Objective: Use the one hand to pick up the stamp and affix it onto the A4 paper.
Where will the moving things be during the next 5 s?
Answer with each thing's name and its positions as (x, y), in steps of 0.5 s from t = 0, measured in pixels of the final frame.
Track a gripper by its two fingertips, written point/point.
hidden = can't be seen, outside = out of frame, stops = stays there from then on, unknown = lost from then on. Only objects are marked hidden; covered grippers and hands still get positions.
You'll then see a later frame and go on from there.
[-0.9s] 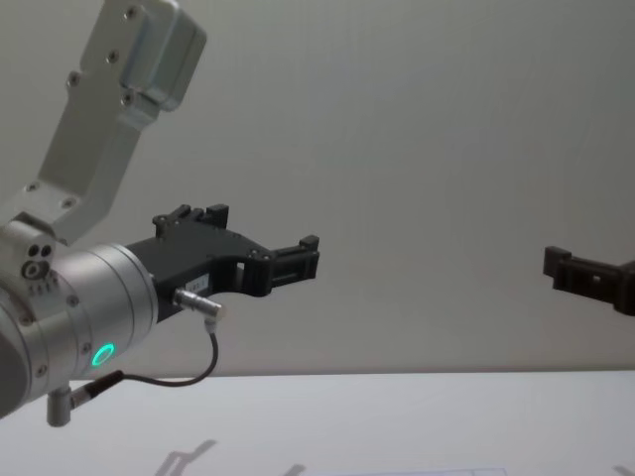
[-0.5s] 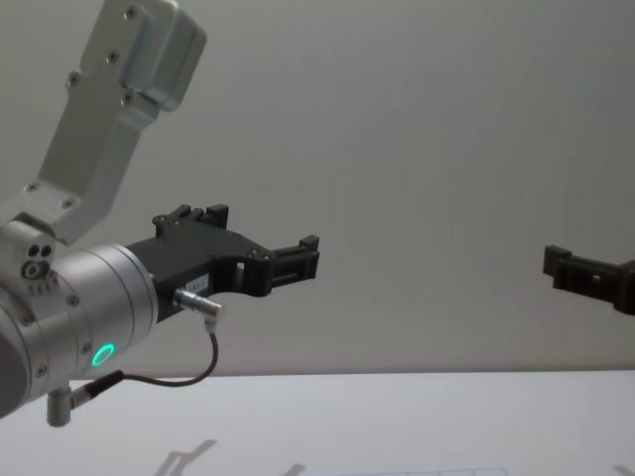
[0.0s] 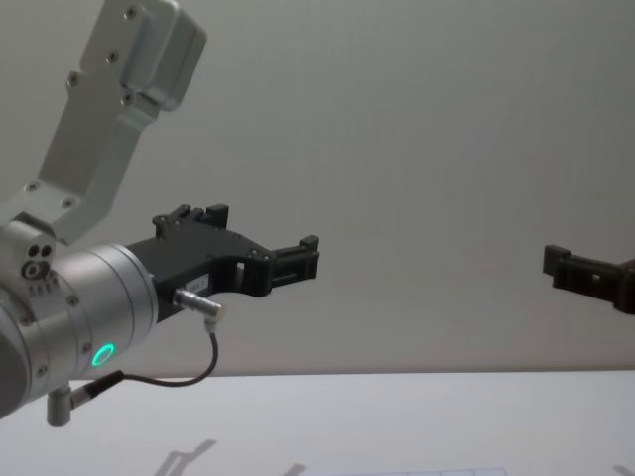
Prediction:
right gripper: (553, 258)/(633, 234) (553, 258)/(633, 234) (589, 275)/(633, 251) outside outside outside outside outside outside outside (605, 400)/(633, 392)

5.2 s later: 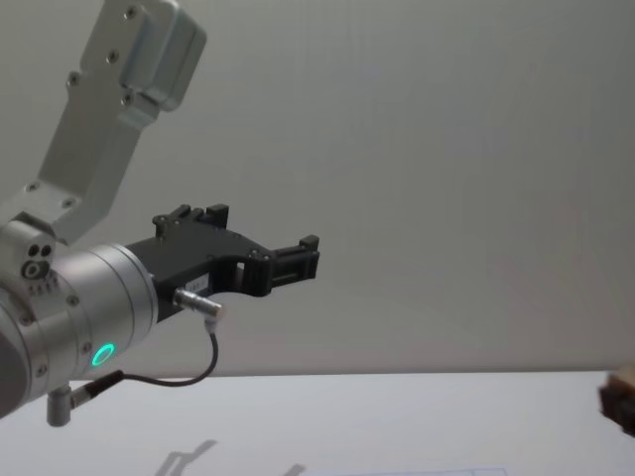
wooden stamp: (632, 397) (539, 397) hidden hidden hidden (467, 396) (540, 335) hidden hidden hidden hidden
right gripper: (605, 400)/(633, 392) (505, 399)/(534, 389) outside outside outside (433, 391)/(462, 381) (506, 326)/(535, 318) outside outside outside outside

